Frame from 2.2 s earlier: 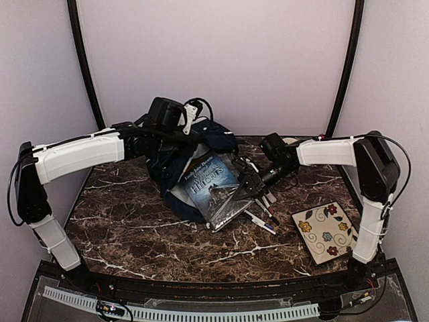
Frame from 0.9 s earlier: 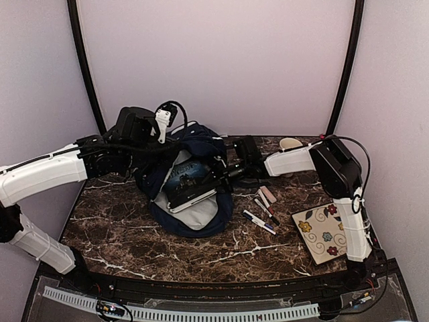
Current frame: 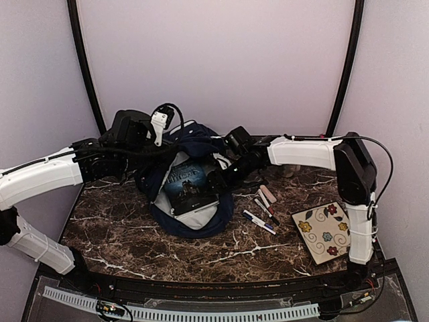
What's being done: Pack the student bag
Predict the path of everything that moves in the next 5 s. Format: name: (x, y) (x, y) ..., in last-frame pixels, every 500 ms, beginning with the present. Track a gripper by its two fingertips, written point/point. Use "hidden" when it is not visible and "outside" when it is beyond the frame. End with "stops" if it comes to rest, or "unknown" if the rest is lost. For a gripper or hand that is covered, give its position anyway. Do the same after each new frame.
blue Wuthering Heights book: (190, 187) (190, 187) (190, 187) (189, 186) (187, 181) (184, 174) (183, 171) (183, 171) (184, 172) hidden hidden
robot's left gripper: (174, 146)/(175, 147) (175, 147)/(176, 148) (175, 148)/(177, 148) (176, 149)/(178, 150) (177, 150)/(179, 151) (178, 150)/(180, 151) (179, 151)/(181, 152) (179, 152)/(181, 152) (178, 156)/(180, 156) (181, 168)/(182, 169) (188, 183)/(189, 184)
robot's right gripper: (203, 193)/(217, 191) (209, 205)/(213, 199) (206, 208)/(207, 190) (203, 215)/(203, 196) (195, 200)/(197, 182) (187, 184)/(191, 170) (187, 181)/(191, 167) (189, 191)/(194, 175) (208, 211)/(209, 192) (243, 190)/(249, 178) (238, 186)/(247, 178)

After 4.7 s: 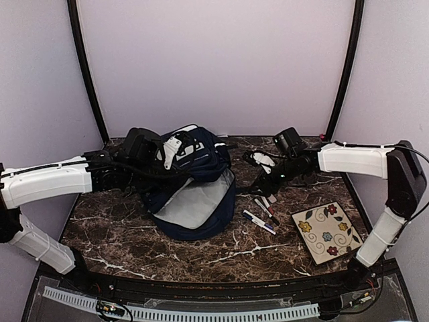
navy blue backpack: (186, 182) (186, 183) (182, 183) (179, 185) (178, 186) (178, 187) (177, 187) (177, 187) (177, 187) (181, 183) (183, 181)
robot's left gripper: (184, 174)/(186, 175) (185, 184)/(186, 185) (173, 182)/(175, 183) (171, 184)/(173, 184) (176, 188)/(177, 189) (185, 202)/(194, 209) (144, 180)/(168, 191) (117, 201)/(135, 203) (117, 214)/(136, 214) (135, 219)/(148, 218) (153, 218)/(165, 221)
robot's right gripper: (249, 192)/(256, 182) (231, 185)/(240, 179) (217, 175)/(222, 173) (216, 180)/(224, 176) (241, 168)/(249, 162) (252, 190)/(258, 182) (239, 174)/(244, 165) (199, 206)/(201, 191) (191, 209)/(192, 201) (205, 176)/(206, 174) (206, 176)/(207, 174)

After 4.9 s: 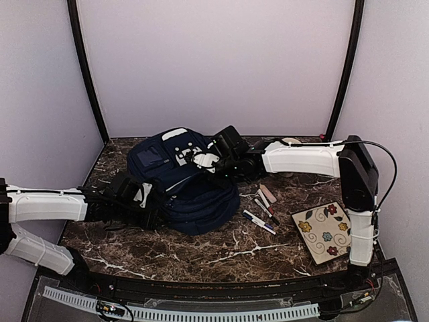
robot's left gripper: (153, 217)/(165, 221) (155, 224)/(165, 229) (162, 223)/(165, 225) (160, 224)/(161, 224) (172, 234)/(172, 234) (192, 234)/(193, 235) (209, 233)/(209, 234) (211, 232)/(211, 232) (216, 230)/(216, 231) (213, 224)/(218, 230) (193, 216)/(201, 228)
robot's right gripper: (206, 176)/(207, 174) (206, 176)/(207, 174) (206, 176)/(207, 174) (206, 176)/(207, 174) (206, 180)/(206, 178) (206, 180)/(207, 179) (209, 179)/(210, 177) (225, 177)/(232, 165) (231, 210)/(235, 203) (225, 204)/(230, 197) (235, 202)/(240, 194)

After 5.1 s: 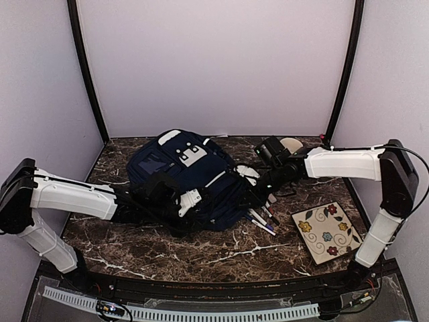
robot's left gripper: (195, 215)/(202, 228) (205, 214)/(208, 225) (208, 215)/(209, 217) (217, 207)/(218, 209) (217, 206)/(219, 207) (217, 206)/(218, 207) (203, 211)/(205, 212) (182, 211)/(183, 212) (180, 213)/(188, 221) (212, 205)/(221, 214) (216, 198)/(225, 209)
robot's right gripper: (236, 206)/(241, 198) (237, 212)/(240, 204) (235, 213)/(238, 206) (229, 218)/(233, 211) (222, 214)/(228, 208) (227, 209)/(228, 208) (240, 206)/(240, 205) (232, 203)/(232, 203) (237, 207)/(238, 207) (240, 205)/(241, 204) (243, 206)/(244, 205)

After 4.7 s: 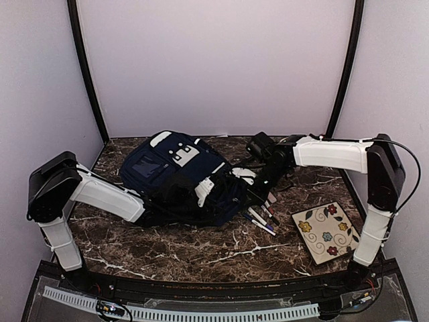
navy blue backpack: (182, 180) (182, 180) (183, 181) (182, 187) (183, 191) (183, 192) (183, 193) (182, 194) (181, 197) stops
robot's left gripper: (215, 202)/(223, 210) (223, 198)/(229, 205) (223, 205)/(224, 206) (205, 217)/(206, 218) (182, 218)/(190, 228) (221, 196)/(230, 206) (231, 196)/(238, 202) (230, 203)/(231, 203) (222, 208)/(222, 208) (222, 208)/(222, 208) (214, 193)/(222, 202)
robot's right gripper: (242, 206)/(243, 205) (243, 206)/(244, 205) (250, 198)/(250, 197) (250, 196)/(251, 196) (251, 194)/(252, 194) (249, 191)/(249, 191) (250, 194)/(251, 193) (249, 195)/(250, 194) (241, 190)/(242, 190) (239, 189)/(240, 189) (253, 170)/(258, 164)

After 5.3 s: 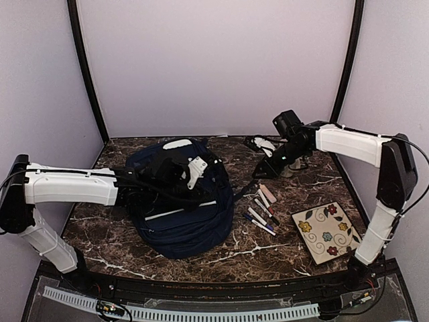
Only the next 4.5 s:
white marker with blue cap: (259, 224) (259, 224) (259, 224) (259, 224) (259, 224) (259, 224) (259, 224) (255, 219) (244, 205) (222, 198)
robot's left gripper: (198, 185)/(208, 194) (164, 187)/(175, 194) (179, 213)/(187, 225) (183, 208)/(184, 211) (179, 190)/(180, 191) (180, 183)/(182, 184) (181, 183)/(183, 184) (182, 182)/(183, 183) (183, 184)/(184, 185) (185, 185)/(186, 186)
robot's right gripper: (253, 177)/(256, 172) (236, 192)/(239, 186) (230, 203)/(233, 195) (236, 204)/(239, 196) (248, 218)/(251, 209) (257, 229)/(259, 220) (256, 228)/(258, 222) (255, 228)/(256, 226) (252, 219)/(253, 217) (223, 195)/(223, 192)

